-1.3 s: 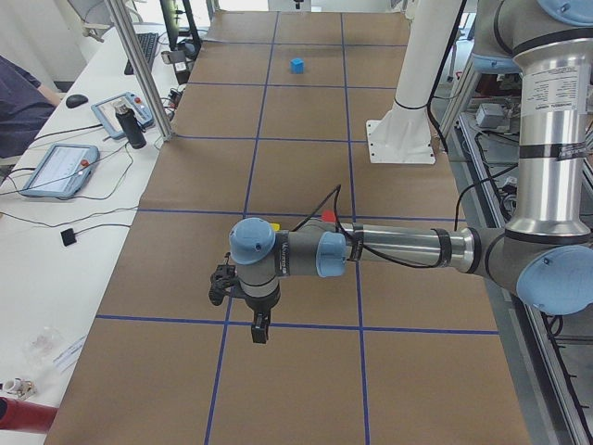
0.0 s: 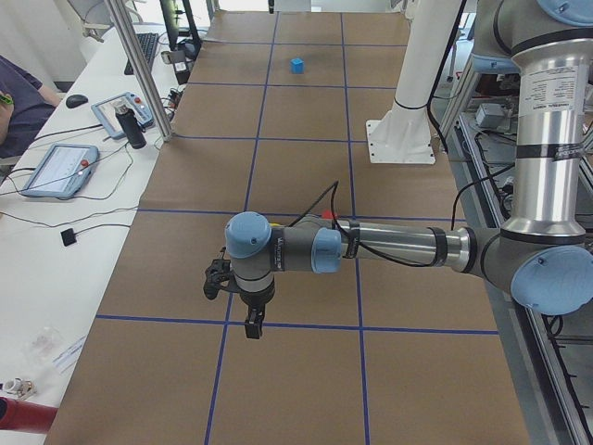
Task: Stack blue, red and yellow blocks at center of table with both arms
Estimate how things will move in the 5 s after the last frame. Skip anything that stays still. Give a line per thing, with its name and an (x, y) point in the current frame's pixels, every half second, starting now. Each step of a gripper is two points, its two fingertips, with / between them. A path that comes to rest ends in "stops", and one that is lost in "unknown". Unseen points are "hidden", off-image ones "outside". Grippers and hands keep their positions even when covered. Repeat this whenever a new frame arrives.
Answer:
blue block: (296, 66) (296, 66) (296, 66) (296, 66) (296, 66) (296, 65) (294, 63) (286, 71) (273, 87) (261, 103) (267, 116)
robot's left gripper: (258, 333)/(265, 300) (257, 332)/(264, 299) (256, 331)/(263, 297) (255, 330)/(263, 297) (256, 330)/(263, 296) (255, 329)/(263, 296) (255, 329)/(263, 296) (253, 327)/(261, 294) (247, 317)/(257, 285) (244, 314)/(255, 283) (244, 313)/(255, 282)
robot's right gripper: (273, 13)/(273, 6) (278, 44)/(274, 37) (287, 55)/(282, 49) (292, 63)/(286, 56) (296, 65)/(289, 58) (299, 69)/(292, 62) (297, 69)/(293, 65) (283, 62)/(280, 58) (262, 72)/(261, 67) (256, 106)/(258, 99) (266, 128)/(268, 120)

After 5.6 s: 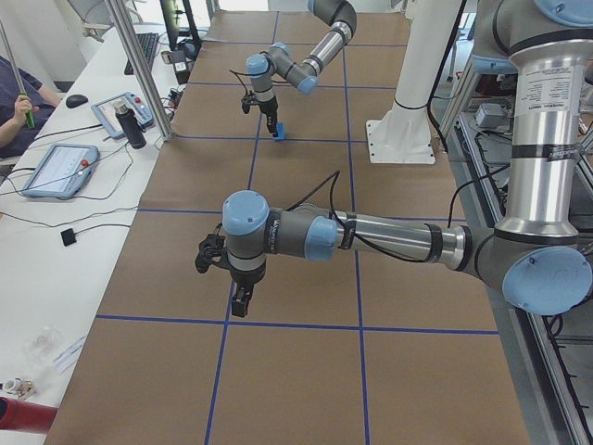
robot's left gripper: (243, 312)/(254, 281) (238, 308)/(250, 277) (233, 297)/(244, 267) (252, 244)/(257, 219) (289, 209)/(295, 188) (312, 216)/(320, 196) (320, 221)/(327, 202) (324, 223)/(332, 204) (323, 226)/(330, 207) (323, 228)/(329, 210) (325, 224)/(329, 213)
robot's right gripper: (276, 136)/(277, 128) (275, 139)/(277, 129) (266, 127)/(270, 115) (257, 96)/(261, 86) (258, 76)/(259, 66) (260, 73)/(261, 64) stops

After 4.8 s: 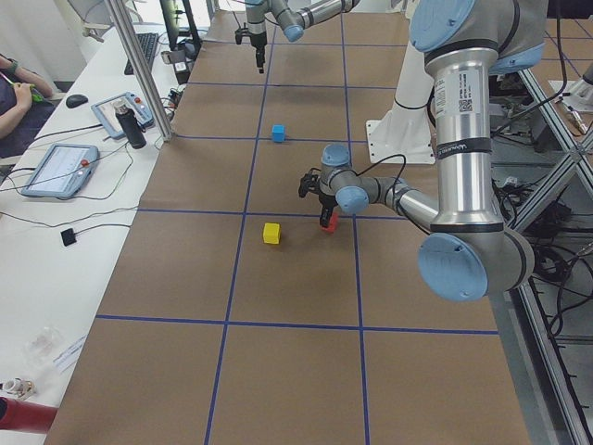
red block: (328, 221) (324, 190) (312, 162) (297, 135) (287, 122) (283, 122) (280, 122) stops
robot's left gripper: (324, 226)/(328, 215) (323, 205)/(327, 194) (311, 151)/(313, 143) (292, 133)/(293, 124) (283, 124)/(284, 116) (279, 126)/(280, 118) (277, 126)/(278, 117) (275, 127)/(276, 119) (274, 128)/(275, 120) (274, 129)/(275, 117) (269, 122)/(271, 108)

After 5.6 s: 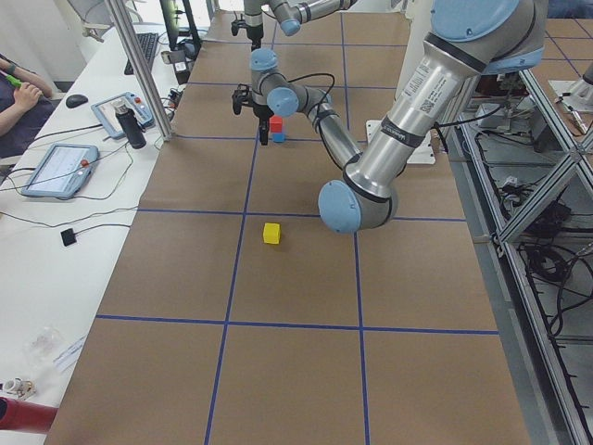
yellow block: (271, 233) (271, 233) (271, 233) (271, 233) (271, 233) (271, 233) (271, 233) (271, 233) (271, 233) (266, 202) (261, 169)
robot's left gripper: (264, 147)/(265, 128) (265, 204)/(270, 185) (269, 225)/(274, 206) (269, 234)/(274, 215) (267, 240)/(272, 221) (267, 242)/(271, 222) (267, 242)/(272, 222) (268, 242)/(272, 223) (269, 241)/(272, 226) (268, 225)/(271, 214) (258, 174)/(260, 164)

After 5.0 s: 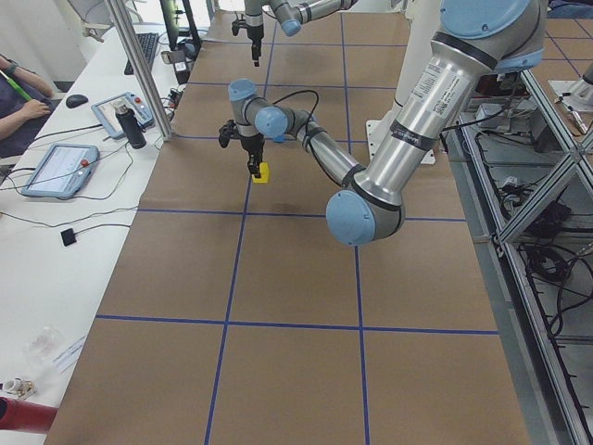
yellow block: (260, 172) (267, 137) (273, 106) (273, 108) (274, 110) (275, 111) stops
robot's left gripper: (258, 178)/(261, 168) (259, 131)/(261, 122) (271, 110)/(273, 102) (272, 112)/(274, 104) (274, 115)/(276, 107) (274, 116)/(276, 109) (274, 117)/(275, 110) (273, 117)/(275, 110) (273, 117)/(274, 109) (272, 118)/(273, 109) (271, 117)/(273, 104)

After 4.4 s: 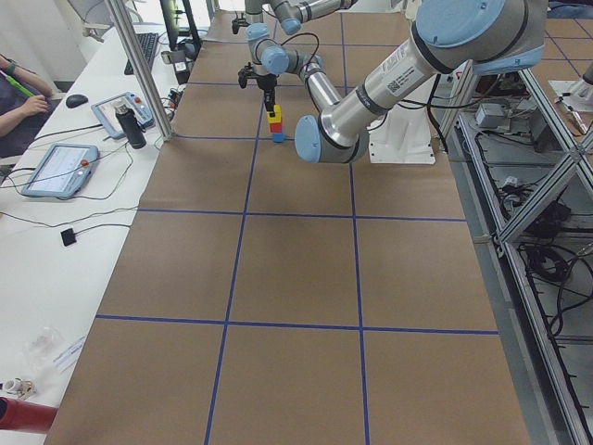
robot's left gripper: (273, 117)/(274, 109) (271, 118)/(273, 105) (268, 111)/(270, 97) (266, 159)/(273, 142) (241, 230)/(253, 209) (226, 314)/(240, 286) (221, 325)/(236, 296) (238, 312)/(250, 282) (243, 313)/(255, 283) stops
robot's right gripper: (257, 65)/(259, 56) (257, 65)/(259, 56) (255, 59)/(257, 50) (263, 38)/(262, 29) (276, 27)/(275, 17) (275, 19)/(276, 11) (279, 18)/(280, 11) (279, 16)/(281, 10) (280, 10)/(283, 3) (284, 6)/outside (283, 6)/outside

